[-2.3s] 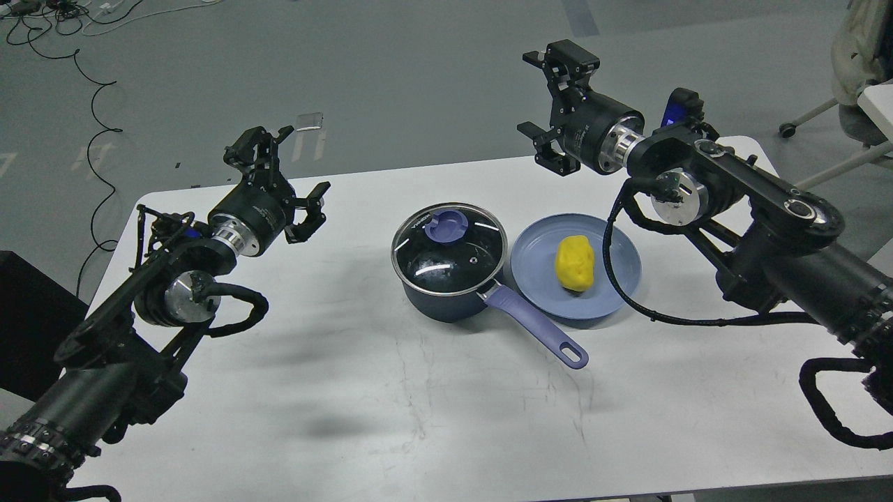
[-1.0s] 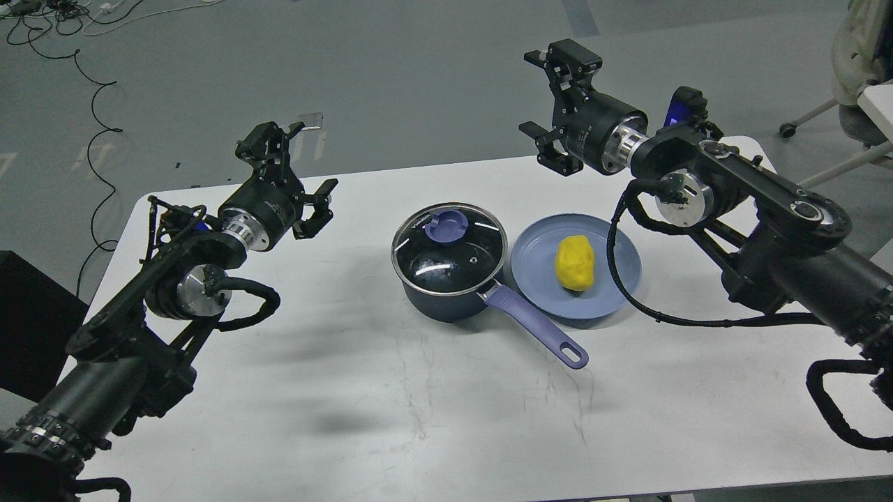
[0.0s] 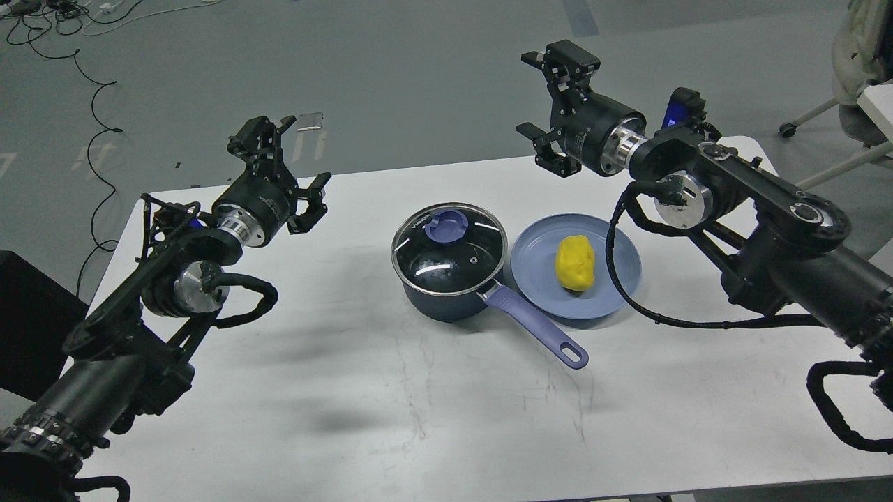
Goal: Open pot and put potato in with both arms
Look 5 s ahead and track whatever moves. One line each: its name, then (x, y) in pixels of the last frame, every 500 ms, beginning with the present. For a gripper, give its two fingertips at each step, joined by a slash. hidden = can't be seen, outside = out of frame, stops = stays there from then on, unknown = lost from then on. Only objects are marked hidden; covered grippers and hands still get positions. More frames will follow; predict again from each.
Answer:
robot's left gripper: (290, 116)/(324, 167) (280, 65)/(273, 114) (378, 34)/(332, 43) (478, 104)/(427, 63) (499, 143)/(452, 97) (528, 147)/(481, 99) (502, 170)/(457, 135) (488, 213)/(448, 173) (485, 229)/(446, 186) (492, 240)/(455, 197) (486, 245)/(448, 206)
robot's right gripper: (522, 56)/(515, 122) (526, 54)/(520, 120) (531, 52)/(525, 118) (537, 57)/(531, 123) (546, 63)/(539, 128) (563, 74)/(553, 137) (596, 87)/(583, 148) (613, 84)/(599, 145) (616, 83)/(602, 144) (620, 85)/(607, 146) (624, 85)/(611, 146)

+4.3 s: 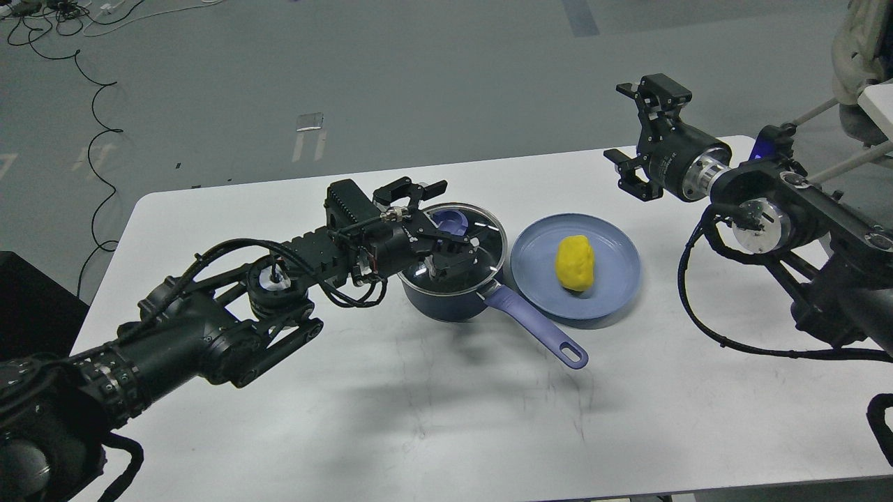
glass lid with blue knob: (449, 247) (449, 247) (449, 247) (449, 247) (451, 248) (456, 250) (398, 235) (341, 223) (317, 278) (311, 303) (313, 307)
robot's left gripper: (493, 238)/(455, 196) (488, 247)/(451, 206) (484, 242)/(447, 206) (481, 244)/(450, 213) (481, 245)/(456, 220) (483, 243)/(459, 218) (459, 201)/(433, 177) (350, 216)/(324, 194) (329, 274)/(303, 254) (333, 300)/(301, 275) (331, 273)/(291, 250)
robot's right gripper: (617, 86)/(604, 147) (623, 85)/(610, 146) (627, 86)/(613, 147) (628, 86)/(614, 147) (628, 87)/(614, 147) (629, 86)/(615, 147) (627, 79)/(613, 141) (623, 82)/(610, 143) (622, 83)/(609, 144) (627, 80)/(613, 141) (621, 69)/(613, 131)

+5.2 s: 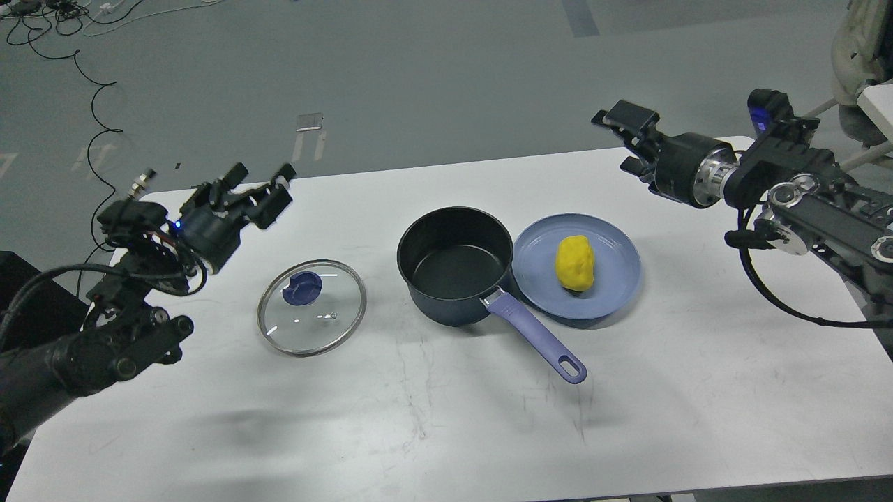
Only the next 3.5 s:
yellow potato: (575, 264) (575, 264) (573, 264) (571, 264) (571, 255) (531, 228) (471, 224) (460, 250)
robot's left gripper: (296, 169)/(254, 169) (202, 64)/(200, 114) (210, 74)/(208, 123) (210, 88)/(207, 136) (210, 97)/(207, 144) (207, 97)/(204, 145) (195, 95)/(192, 143) (208, 66)/(224, 123)
robot's right gripper: (592, 120)/(618, 162) (556, 219)/(600, 226) (545, 255)/(586, 259) (552, 257)/(585, 259) (568, 264)/(581, 264) (533, 212)/(546, 214) (431, 213)/(480, 219) (432, 131)/(476, 158)

